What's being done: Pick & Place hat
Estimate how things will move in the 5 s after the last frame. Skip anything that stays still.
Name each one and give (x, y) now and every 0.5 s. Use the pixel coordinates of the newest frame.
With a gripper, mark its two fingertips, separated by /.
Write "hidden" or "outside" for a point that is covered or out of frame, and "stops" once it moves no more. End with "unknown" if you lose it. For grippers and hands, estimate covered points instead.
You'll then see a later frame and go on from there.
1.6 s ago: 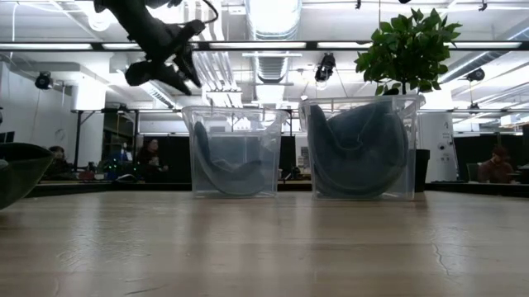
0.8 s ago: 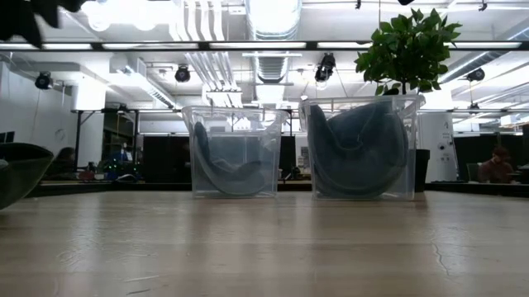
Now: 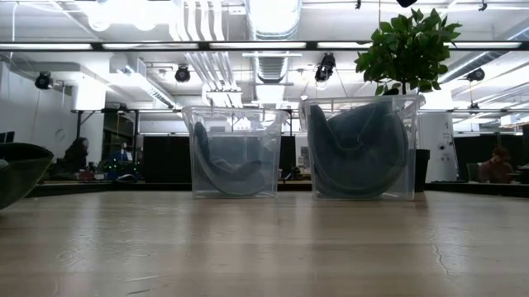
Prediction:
dark green visor hat: (18, 172) (18, 172) (18, 172) (25, 172) (33, 173) (35, 168) (48, 180) (71, 136) (95, 76) (119, 17) (134, 2)

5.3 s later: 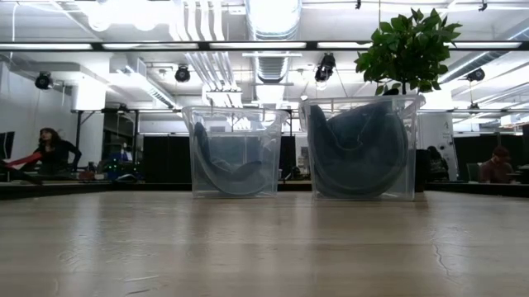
dark green visor hat: hidden (220, 2) (227, 4) (234, 6) (234, 7) (240, 9) (248, 18) (231, 59) (229, 96) (231, 114) (233, 124)
robot's left gripper: outside outside outside outside outside outside outside outside (145, 1)/outside stops
robot's right gripper: outside outside outside outside outside outside outside (254, 45)/(254, 45) (253, 79)/(253, 79) (251, 90)/(251, 90) (246, 89)/(253, 94)

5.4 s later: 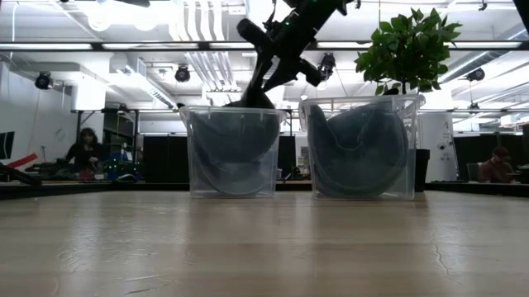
dark green visor hat: (234, 131) (234, 155) stops
robot's left gripper: (145, 0)/outside outside outside outside (155, 23)/(161, 11) (187, 31)/(185, 17) (127, 7)/outside (127, 44)/(121, 32) (122, 47)/(115, 36) (123, 71)/(117, 61) (123, 72)/(118, 62)
robot's right gripper: (253, 84)/(261, 89) (262, 66)/(267, 70) outside outside outside outside outside (468, 5)/(468, 5) outside (469, 26)/(469, 26) (468, 37)/(468, 38)

